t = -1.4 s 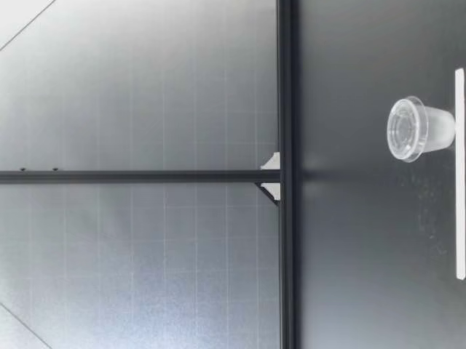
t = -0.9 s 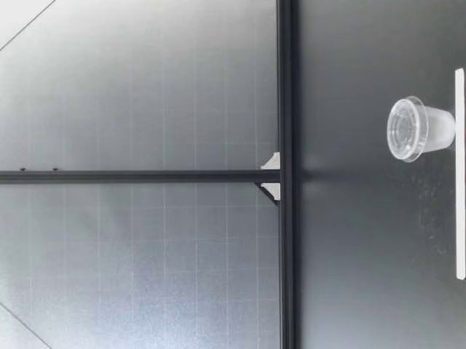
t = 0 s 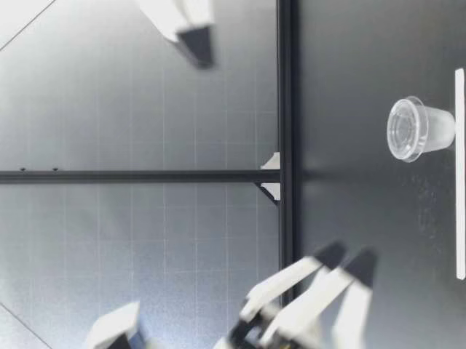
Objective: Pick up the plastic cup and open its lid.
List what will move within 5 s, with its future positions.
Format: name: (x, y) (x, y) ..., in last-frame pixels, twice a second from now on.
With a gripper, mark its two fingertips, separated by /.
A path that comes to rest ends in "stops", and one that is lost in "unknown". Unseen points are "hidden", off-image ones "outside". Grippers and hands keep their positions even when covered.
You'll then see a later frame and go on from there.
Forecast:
clear plastic cup with lid: (421, 129) (421, 129) (421, 129) (420, 131) (419, 134) (417, 136) (339, 152) (210, 176) (154, 186) (147, 186) (146, 183)
robot's left gripper: (306, 257)/(340, 271) (354, 199)/(398, 201) (373, 175)/(420, 173) (385, 157)/(433, 150) (384, 152)/(432, 143) (394, 148)/(426, 143) (368, 155)/(392, 151) (196, 181)/(195, 183) (150, 188)/(140, 194) (140, 187)/(128, 192) (145, 183)/(133, 190)
robot's right gripper: (178, 50)/(178, 53) (304, 107)/(301, 108) (336, 113)/(332, 114) (360, 109)/(356, 110) (383, 96)/(378, 97) (384, 95)/(379, 96) (279, 100)/(276, 101) (77, 82)/(77, 83) (110, 88)/(54, 99) (144, 127)/(68, 134) (71, 126)/(4, 119)

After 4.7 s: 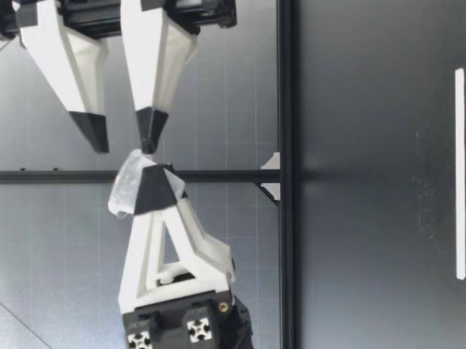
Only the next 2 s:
clear plastic cup with lid: (143, 186) (148, 181) (143, 183) (136, 194) (141, 198)
robot's left gripper: (141, 187)/(128, 192) (152, 181)/(141, 189) (147, 184)/(136, 191) (134, 196)/(125, 204) unknown
robot's right gripper: (133, 132)/(58, 136) (26, 99)/outside (120, 86)/(58, 86) (150, 76)/(120, 94) unknown

